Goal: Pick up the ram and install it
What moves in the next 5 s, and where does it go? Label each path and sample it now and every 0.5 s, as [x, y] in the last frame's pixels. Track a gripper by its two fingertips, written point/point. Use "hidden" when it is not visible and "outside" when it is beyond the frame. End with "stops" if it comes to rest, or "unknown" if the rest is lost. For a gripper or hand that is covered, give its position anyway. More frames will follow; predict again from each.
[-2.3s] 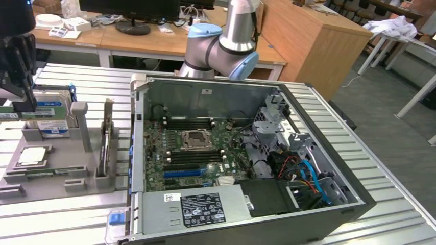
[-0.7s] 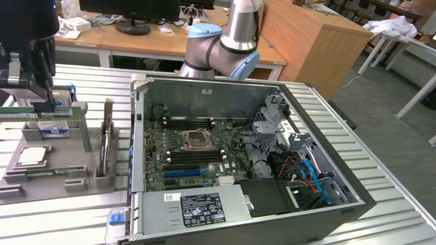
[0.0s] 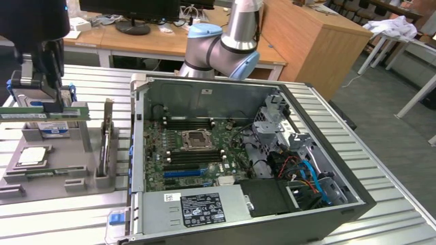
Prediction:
green RAM stick: [37, 114] [42, 114] [48, 114] [55, 114] [62, 115] [69, 115] [76, 115] [84, 115] [91, 115] [98, 115] [104, 115]
gripper: [57, 108]/[57, 109] [62, 108]/[62, 109] [68, 108]/[67, 109] [74, 109]/[74, 109] [81, 109]/[80, 109] [87, 109]/[87, 110] [94, 109]/[94, 110] [101, 109]/[101, 110] [108, 109]/[108, 110] [114, 110]/[114, 110] [120, 110]/[120, 111]

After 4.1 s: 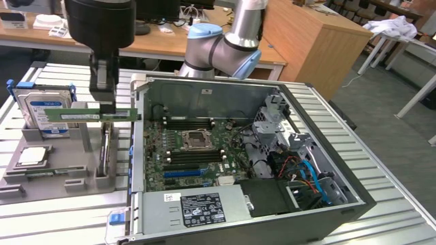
green RAM stick: [93, 115] [99, 115] [105, 115] [112, 116] [118, 116] [124, 116] [130, 116] [136, 116] [142, 116] [147, 116] [154, 116]
gripper: [109, 110]/[109, 110] [115, 110]/[115, 110] [121, 110]/[121, 111] [128, 110]/[128, 111] [133, 110]/[133, 111] [139, 110]/[139, 111] [144, 111]/[144, 111] [150, 111]/[150, 111] [156, 111]/[156, 112] [162, 111]/[162, 112] [169, 111]/[169, 112]

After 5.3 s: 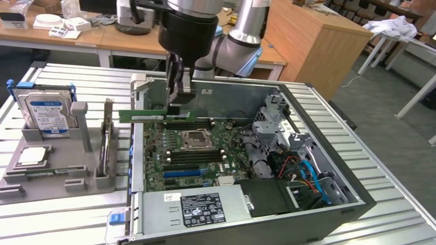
green RAM stick: [158, 116] [164, 116] [171, 116] [176, 117] [182, 117] [188, 117] [194, 117] [201, 117] [206, 117] stops
gripper: [172, 111]/[172, 112] [178, 112]/[178, 112] [184, 112]/[184, 112] [190, 112]/[190, 113] [196, 112]/[196, 113] [202, 112]/[202, 113] [208, 112]/[208, 113] [214, 113]/[214, 113] [219, 113]/[219, 113] stops

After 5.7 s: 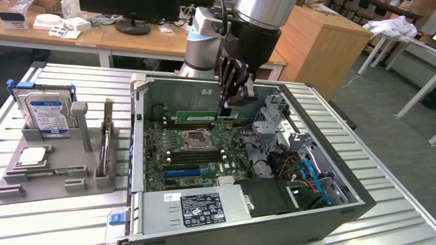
green RAM stick: [210, 118] [210, 117] [209, 116] [209, 114] [208, 112] [207, 110] stops
gripper: [222, 113]/[223, 114] [222, 113]/[223, 114] [222, 112]/[222, 112] [221, 109]/[221, 110] [220, 107]/[221, 107] [220, 105]/[220, 105] stops

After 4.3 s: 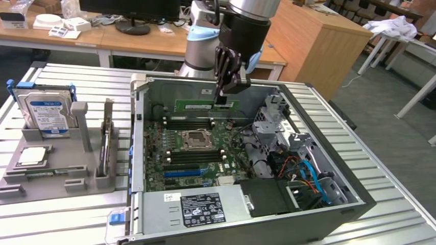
green RAM stick: [206, 105] [206, 107] [205, 110] [204, 113] [203, 117] [202, 119] [202, 120] [201, 122] stops
gripper: [218, 102]/[219, 102] [218, 103]/[218, 104] [217, 105]/[218, 106] [217, 107]/[217, 108] [215, 114]/[215, 114] [215, 116]/[215, 116] [214, 117]/[214, 118] [214, 118]/[214, 119] stops

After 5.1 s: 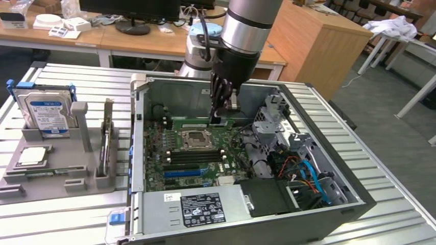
green RAM stick: [200, 125] [203, 125] [205, 125] [205, 125] [205, 126] [204, 127] [204, 128] [204, 129] [204, 130] stops
gripper: [213, 122]/[214, 122] [216, 122]/[216, 122] [217, 122]/[217, 122] [217, 122]/[217, 123] [216, 124]/[216, 125] [216, 125]/[216, 125] [216, 125]/[216, 125] [216, 126]/[216, 126] [215, 127]/[215, 128] stops

